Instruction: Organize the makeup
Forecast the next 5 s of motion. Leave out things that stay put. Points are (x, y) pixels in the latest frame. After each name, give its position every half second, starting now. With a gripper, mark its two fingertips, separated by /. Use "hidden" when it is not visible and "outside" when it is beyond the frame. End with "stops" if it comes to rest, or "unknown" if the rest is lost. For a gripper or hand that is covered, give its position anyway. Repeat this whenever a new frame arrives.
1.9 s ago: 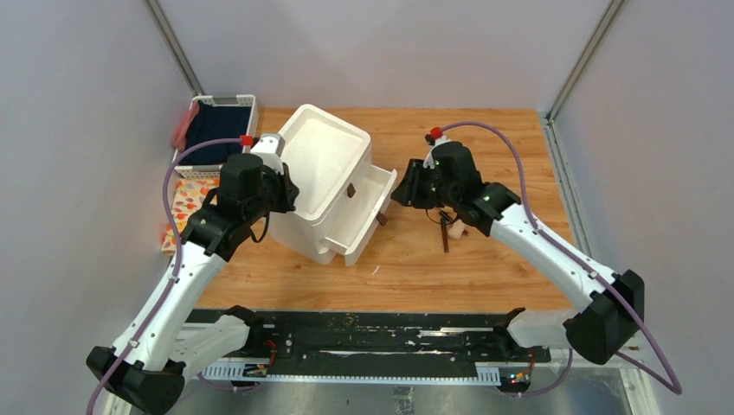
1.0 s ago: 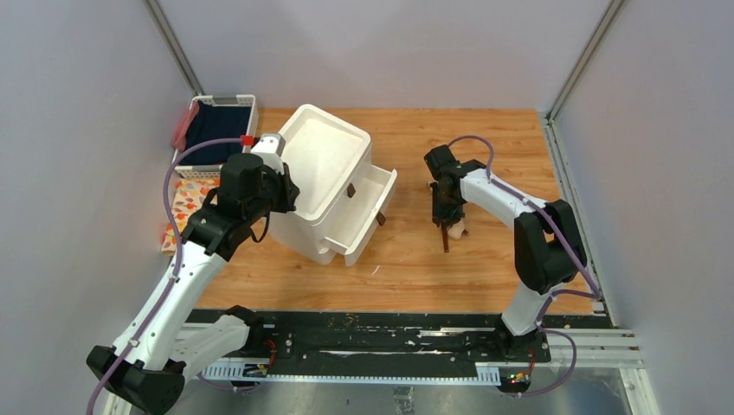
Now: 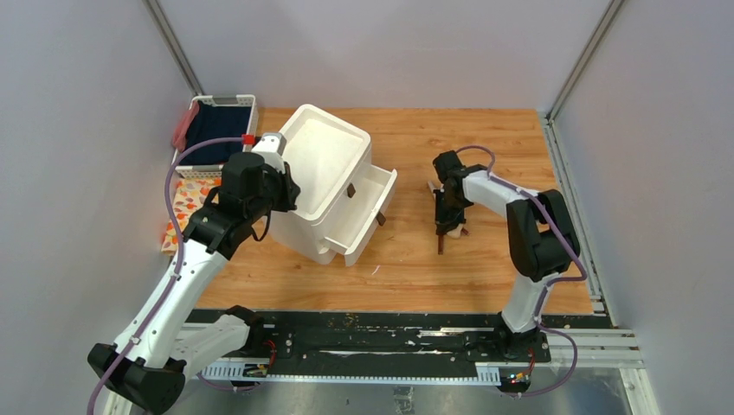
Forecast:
dark brown makeup stick: (440, 236) (410, 212) (377, 200) (357, 202) (353, 213) (351, 216) (359, 216) (367, 216) stops
beige gourd-shaped makeup sponge: (455, 229) (451, 226) (443, 221) stops
robot's right gripper: (441, 232)/(442, 232) (413, 193)/(413, 193) (361, 190)/(361, 190) (359, 197)/(359, 197) (366, 199)/(374, 200) (404, 176)/(414, 176) (428, 180)/(439, 180) (430, 190)/(440, 190) (430, 192)/(435, 192) (427, 193)/(432, 193) (431, 182)/(431, 182)

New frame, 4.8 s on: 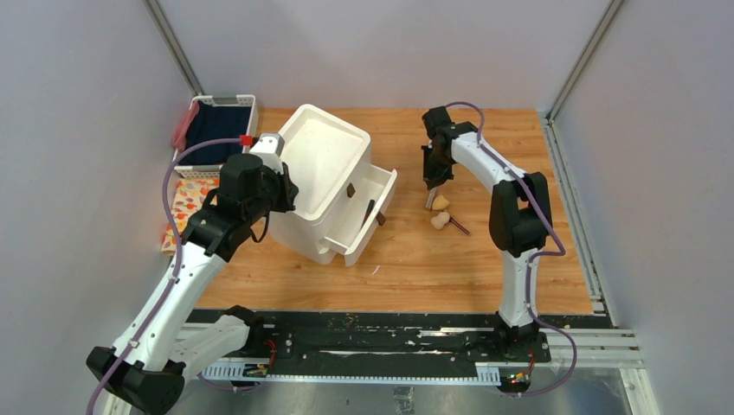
rose-gold lipstick tube: (431, 197) (428, 196) (426, 195) (425, 198) (413, 184) (372, 201) (347, 216) (347, 216) (353, 218) stops
robot's right gripper: (430, 188)/(430, 188) (426, 190)/(433, 190) (422, 196)/(429, 197) (418, 200)/(424, 201) (414, 182)/(420, 183) (361, 203)/(367, 203) (345, 212)/(357, 211) (381, 188)/(393, 186) (447, 210)/(459, 208) (453, 225)/(463, 224) (456, 223)/(465, 223)

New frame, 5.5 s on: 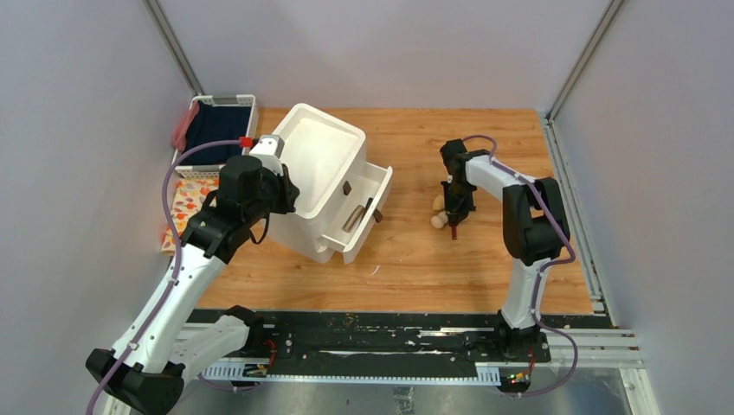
white lower drawer: (356, 211) (356, 211) (356, 211) (355, 211) (351, 208) (350, 207) (350, 207) (330, 207) (322, 207) stops
red lip gloss stick: (454, 224) (454, 208) (386, 194) (357, 198) hidden hidden (352, 195) hidden hidden hidden hidden
robot's right gripper: (454, 224)/(454, 224) (458, 205)/(458, 205) (383, 190)/(383, 190) (348, 207)/(348, 207) (343, 205)/(347, 205) (373, 200)/(373, 200) (372, 212)/(372, 212) (336, 215)/(336, 215) (335, 209)/(342, 209) (340, 210)/(346, 211) (338, 199)/(342, 200)

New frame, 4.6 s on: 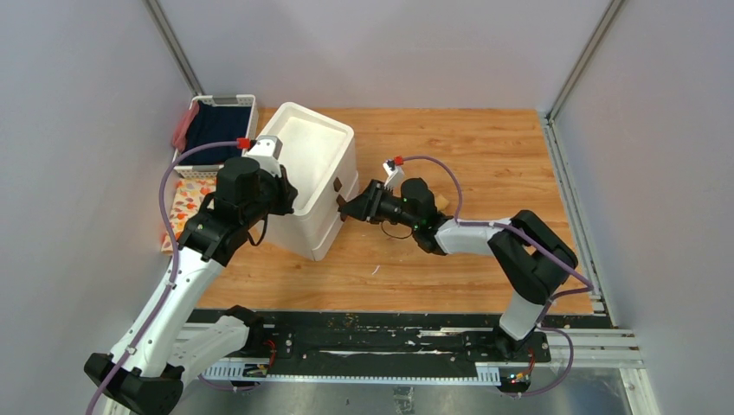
white top drawer: (318, 179) (317, 179) (316, 178) (320, 180) (326, 182) (342, 189) stops
robot's right gripper: (339, 208)/(344, 209) (340, 197)/(343, 198) (333, 185)/(336, 186) (335, 185)/(335, 185) (349, 182)/(349, 182) (371, 194)/(371, 194) (371, 190)/(382, 190) (410, 189)/(427, 189) (429, 198)/(444, 199) (427, 208)/(441, 209) (437, 206)/(451, 207)

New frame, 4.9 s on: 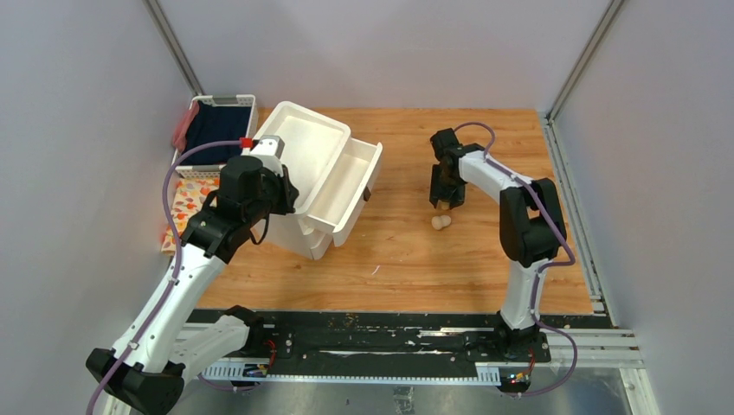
orange teardrop makeup sponge: (443, 204) (443, 204) (439, 186) (394, 175) (356, 173) (346, 169) hidden hidden (345, 179) (339, 183) (338, 180)
robot's right gripper: (437, 206)/(450, 207) (444, 208)/(444, 208) (439, 191)/(439, 191) (380, 174)/(380, 174) (353, 185)/(353, 185) (344, 180)/(344, 180) (333, 187)/(348, 184) (343, 179)/(360, 175) (405, 193)/(424, 193) (427, 220)/(445, 221) (432, 223)/(446, 225)

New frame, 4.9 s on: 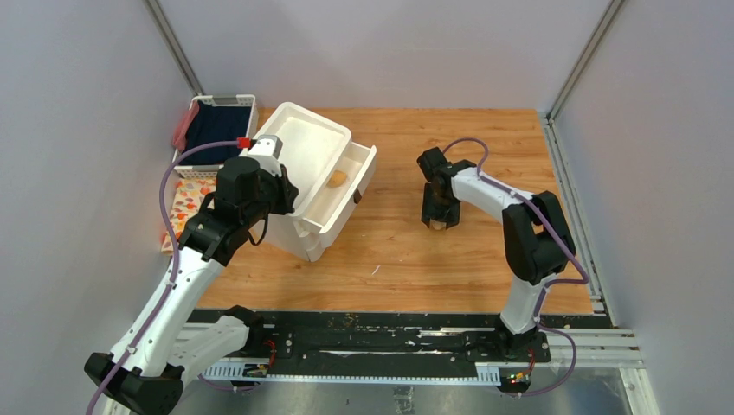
white top drawer: (337, 191) (337, 191) (337, 191) (337, 191) (337, 191) (337, 191) (337, 191) (337, 191) (337, 191) (335, 191) (319, 185)
beige gourd-shaped makeup sponge: (439, 222) (438, 219) (426, 180) (367, 171) (346, 180) (342, 177) (346, 172) (348, 166) (353, 164) (353, 164) hidden
robot's right gripper: (431, 225)/(447, 227) (435, 219)/(435, 219) (427, 181)/(427, 181) (369, 172)/(369, 172) (345, 178)/(345, 178) (335, 177)/(346, 177) (341, 176)/(353, 176) (360, 182)/(367, 182) (374, 198)/(374, 198) (363, 196)/(363, 196) (340, 189)/(340, 189)

